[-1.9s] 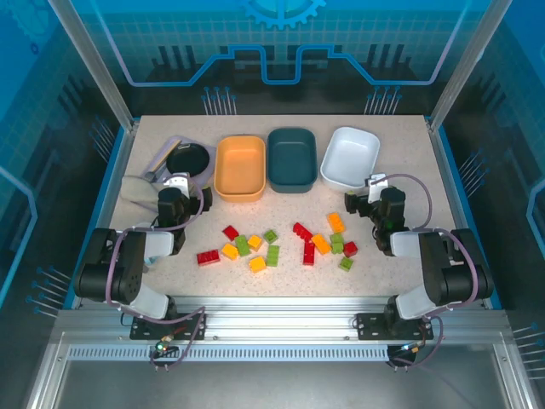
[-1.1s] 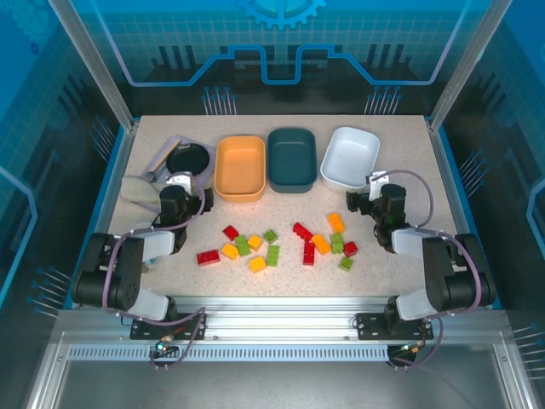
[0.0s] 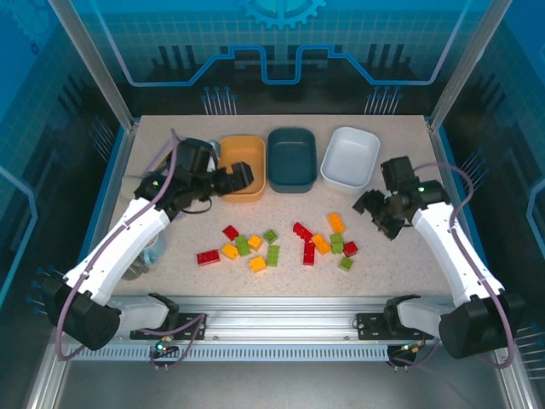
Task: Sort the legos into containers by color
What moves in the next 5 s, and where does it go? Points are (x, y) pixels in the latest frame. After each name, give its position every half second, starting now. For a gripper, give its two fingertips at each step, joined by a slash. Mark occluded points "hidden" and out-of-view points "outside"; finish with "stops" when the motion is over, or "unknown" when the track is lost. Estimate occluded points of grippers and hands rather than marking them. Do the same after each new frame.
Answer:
small red brick: (350, 249) (350, 249) (351, 247) (353, 244) (348, 181) (348, 167) (346, 170) (346, 170) hidden hidden hidden
robot's left gripper: (220, 185)/(248, 176) (259, 225)/(286, 226) (264, 227)/(291, 229) (264, 227)/(291, 228) (265, 195)/(292, 189) (253, 188)/(280, 177) (251, 191)/(278, 181) (236, 200)/(263, 188) (240, 241)/(265, 232) (246, 240)/(271, 232) (249, 237)/(274, 228)
robot's right gripper: (359, 211)/(379, 228) (349, 236)/(362, 254) (346, 242)/(356, 255) (351, 242)/(356, 249) (347, 172)/(354, 178) (345, 165)/(352, 171) (343, 159)/(356, 169) (334, 149)/(354, 157) (326, 222)/(349, 222) (327, 225)/(343, 223) (330, 224)/(338, 222)

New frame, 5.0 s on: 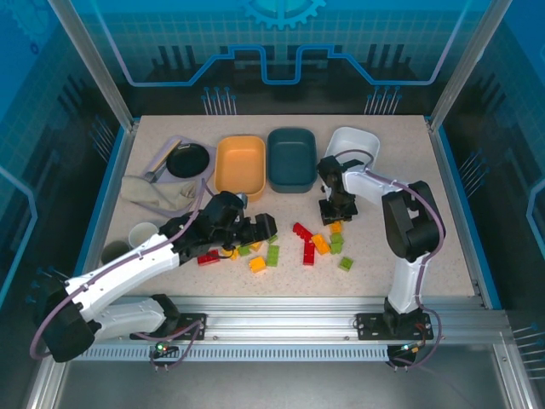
long orange brick: (335, 222) (302, 182) (293, 170) stops
small green brick: (270, 236) (270, 236) (270, 236) (270, 236) (270, 236) (270, 236) hidden hidden hidden hidden (240, 179)
robot's left gripper: (249, 237)/(274, 228) (241, 197)/(264, 182) (237, 188)/(259, 171) (240, 196)/(262, 183) (258, 215)/(278, 220) (263, 230)/(280, 238) (264, 234)/(275, 241) (264, 231)/(272, 235) (237, 169)/(246, 168) (234, 180)/(243, 178) (231, 179)/(248, 175)
robot's right gripper: (330, 224)/(338, 223) (294, 169)/(303, 168) (289, 172)/(298, 173) (284, 166)/(299, 167) (308, 201)/(326, 203) (317, 238)/(335, 242) (314, 237)/(331, 242) (312, 232)/(328, 237) (287, 191)/(303, 194) (277, 177)/(296, 183) (294, 200)/(314, 200)

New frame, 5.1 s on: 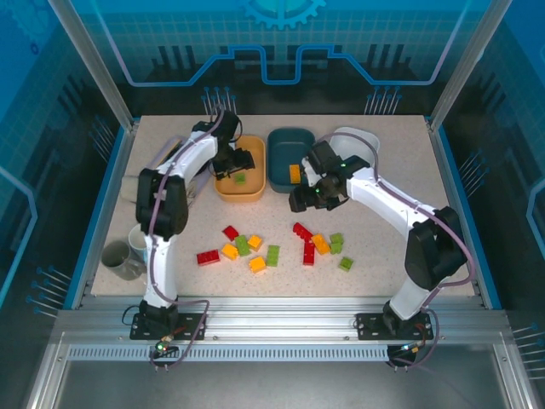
long red brick: (302, 231) (302, 231) (303, 231) (322, 192) (339, 173) (354, 161) (355, 162) hidden (355, 163) stops
robot's left gripper: (229, 177)/(248, 170) (227, 203)/(247, 189) (233, 242)/(252, 228) (240, 230)/(258, 215) (270, 188)/(289, 174) (286, 175)/(305, 164) (273, 188)/(294, 178) (253, 231)/(275, 224) (263, 252)/(284, 251) (265, 252)/(282, 253) (266, 255)/(278, 256)
robot's right gripper: (295, 207)/(316, 204) (295, 235)/(310, 226) (300, 235)/(307, 231) (309, 200)/(315, 198) (354, 157)/(360, 158) (351, 158)/(358, 159) (343, 148)/(359, 150) (315, 166)/(332, 167) (311, 233)/(330, 235) (315, 238)/(333, 239) (316, 239)/(333, 241)

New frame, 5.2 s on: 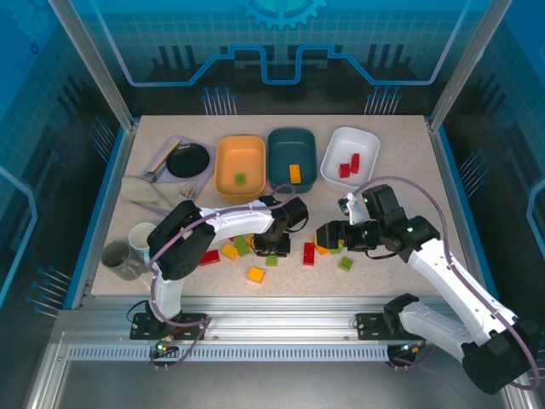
long green brick: (272, 256) (275, 244) (244, 187) (232, 180) (231, 186) hidden hidden hidden hidden hidden hidden
long orange brick: (321, 244) (321, 244) (321, 244) (321, 244) (321, 244) (321, 244) (321, 244) (321, 244) (321, 244) (317, 231) (291, 183)
robot's left gripper: (267, 255)/(277, 256) (270, 242)/(280, 242) (239, 186)/(248, 183) (226, 180)/(234, 177) (223, 185)/(236, 181) (232, 172)/(253, 164) (238, 215)/(259, 204) (243, 228)/(265, 217) (244, 227)/(266, 217) (244, 227)/(266, 217) (228, 203)/(248, 188)
robot's right gripper: (315, 239)/(332, 241) (315, 239)/(331, 241) (288, 203)/(304, 206) (267, 182)/(284, 187) (267, 178)/(283, 185) (295, 203)/(314, 205) (310, 233)/(328, 231) (309, 236)/(324, 233) (312, 242)/(325, 238) (315, 235)/(324, 233) (282, 171)/(290, 171)

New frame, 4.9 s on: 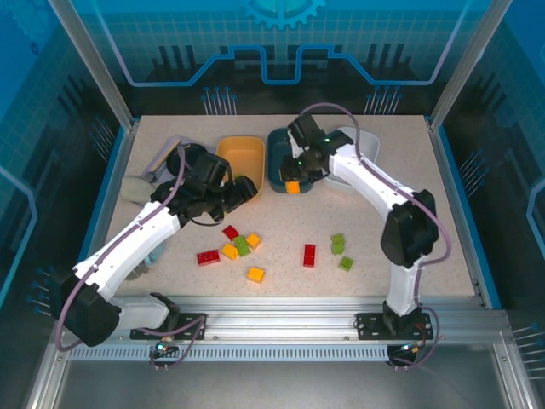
long orange brick: (292, 183) (287, 180) (281, 178) (279, 176) (279, 176) (279, 176) (279, 176) hidden hidden (279, 176) (279, 176)
small orange brick: (253, 241) (253, 241) (253, 241) (253, 241) (253, 241) hidden hidden hidden hidden (281, 158) (283, 164)
robot's left gripper: (232, 207)/(252, 193) (224, 199)/(244, 183) (218, 216)/(238, 201) (219, 244)/(240, 232) (204, 259)/(224, 245) (195, 264)/(214, 249) (193, 265)/(212, 251) (201, 261)/(220, 246) (224, 225)/(243, 210) (229, 206)/(247, 191) (229, 204)/(248, 189)
robot's right gripper: (286, 177)/(295, 176) (277, 166)/(284, 167) (273, 167)/(287, 168) (276, 166)/(291, 165) (267, 250)/(283, 237) (252, 259)/(270, 245) (249, 246)/(260, 238) (258, 230)/(265, 226) (282, 166)/(291, 166) (277, 157)/(284, 157) (274, 161)/(289, 162)

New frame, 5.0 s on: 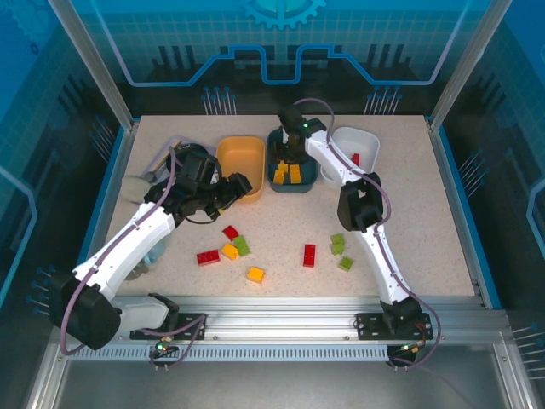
long red brick: (309, 256) (309, 256) (309, 256) (309, 256) (313, 255) (321, 204) (334, 162) (336, 166) (336, 170) stops
robot's left gripper: (229, 204)/(248, 189) (232, 207)/(252, 194) (247, 244)/(269, 237) (246, 244)/(267, 236) (244, 245)/(265, 237) (254, 220)/(275, 210) (260, 192)/(279, 179) (260, 192)/(279, 179) (249, 200)/(269, 187) (221, 217)/(242, 203) (220, 236)/(242, 225)
robot's right gripper: (274, 161)/(289, 162) (289, 145)/(307, 146) (303, 245)/(328, 246) (302, 254)/(320, 256) (308, 255)/(317, 256) (320, 194)/(328, 196) (332, 156)/(339, 159) (332, 166)/(339, 168) (328, 169)/(340, 172) (316, 147)/(332, 149) (286, 230)/(302, 227)

